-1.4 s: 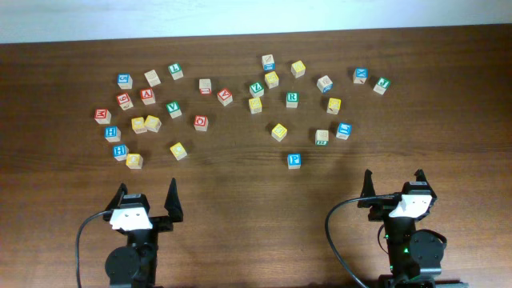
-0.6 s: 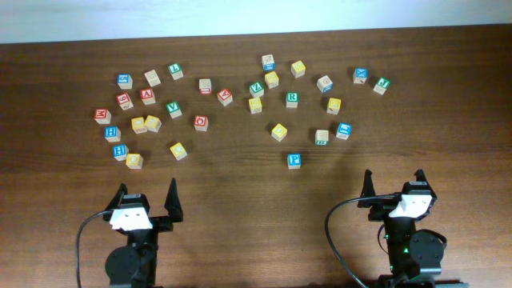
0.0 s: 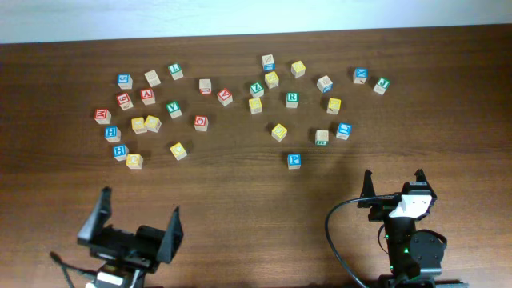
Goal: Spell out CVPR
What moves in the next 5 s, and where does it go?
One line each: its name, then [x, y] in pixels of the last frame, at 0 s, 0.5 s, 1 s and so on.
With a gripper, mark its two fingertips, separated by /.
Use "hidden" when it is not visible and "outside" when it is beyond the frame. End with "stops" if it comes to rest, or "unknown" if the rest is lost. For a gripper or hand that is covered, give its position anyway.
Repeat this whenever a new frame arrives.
yellow C block: [178, 151] [178, 151] [178, 151] [179, 151] [183, 154] [204, 163] [225, 172] [233, 175] stops
robot's left gripper: [109, 186]/[169, 203] [136, 124]/[179, 116] [159, 164]/[189, 143] [173, 161]/[191, 152] [175, 156]/[183, 152] [207, 172]/[213, 170] [228, 176]/[237, 177] [222, 178]/[240, 177] [154, 91]/[175, 82] [167, 117]/[183, 110] [167, 114]/[175, 111]

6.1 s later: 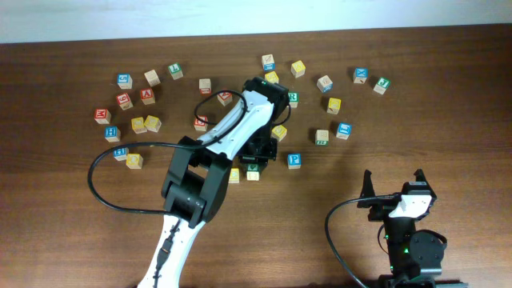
blue P block: [294, 161] [294, 161] [294, 161] [294, 161] [294, 161] [294, 161] [294, 161] [294, 161] [285, 165] [274, 171] hidden
robot's left gripper: [250, 172]/[257, 173] [245, 173]/[255, 174] [244, 173]/[257, 174] [156, 112]/[197, 100] [90, 119]/[127, 97] stops
robot's right gripper: [369, 172]/[412, 172] [369, 172]/[412, 172] [369, 172]/[412, 172] [369, 172]/[412, 172] [351, 173]/[389, 164] [378, 172]/[428, 143] [306, 124]/[334, 113] [285, 153]/[315, 152] [289, 162]/[300, 161] [272, 176]/[281, 176] [259, 178]/[270, 177]

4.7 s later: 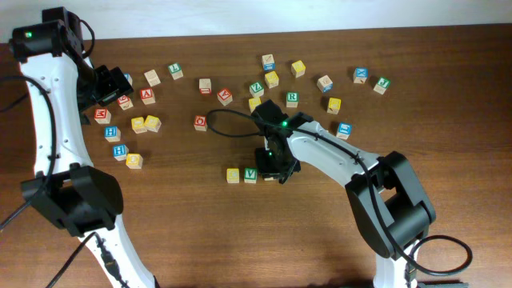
green R block: [292, 100] [292, 100] hidden hidden hidden [309, 138] [286, 174] [286, 174] [281, 174] stops
robot's right gripper: [264, 174]/[272, 173] [259, 177]/[271, 176] [256, 156]/[278, 152] [287, 91]/[307, 90] [285, 98]/[295, 98] [303, 135]/[309, 134] [281, 168]/[287, 168] [279, 175]/[288, 174] [274, 176]/[283, 175] [269, 177]/[283, 177] [298, 123]/[314, 122]

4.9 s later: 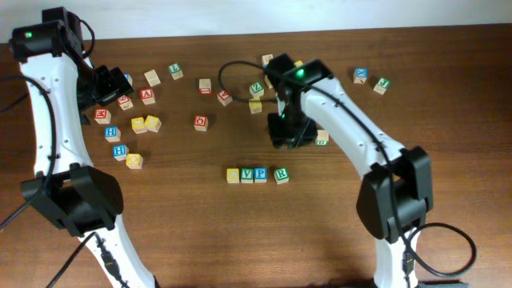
green R block: [282, 175] [282, 175] [282, 175] [282, 175] [282, 175] [279, 175] [272, 175] stops
robot's left gripper: [92, 121]/[129, 99] [92, 121]/[129, 99] [175, 127]/[201, 123] [205, 177]/[205, 177] [209, 175]/[209, 175] [215, 177]/[215, 177] [219, 176]/[219, 176] [226, 178]/[226, 178] [226, 178]/[226, 178] [207, 178]/[210, 178] [150, 161]/[187, 150]
robot's right gripper: [277, 146]/[292, 145] [373, 129]/[389, 130] [347, 151]/[347, 151] [303, 168]/[304, 168] [305, 168]/[305, 168] [286, 179]/[286, 179] [279, 174]/[279, 174] [278, 172]/[278, 172] [279, 175]/[279, 175] [292, 173]/[295, 173] [313, 144]/[340, 148]

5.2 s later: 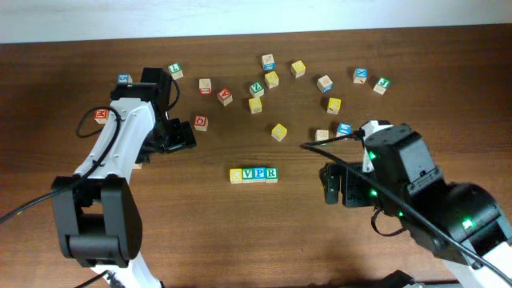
robot's left gripper: [150, 160]/[187, 149] [150, 160]/[187, 149] [150, 160]/[187, 148] [150, 160]/[187, 148] [150, 160]/[187, 148] [150, 160]/[187, 148] [148, 149]/[185, 137] [141, 197]/[183, 198] [138, 181]/[182, 184] [132, 184]/[174, 182] [131, 184]/[175, 182]
robot's right gripper: [321, 171]/[367, 168] [342, 170]/[388, 166] [351, 180]/[392, 175] [356, 174]/[397, 171] stops

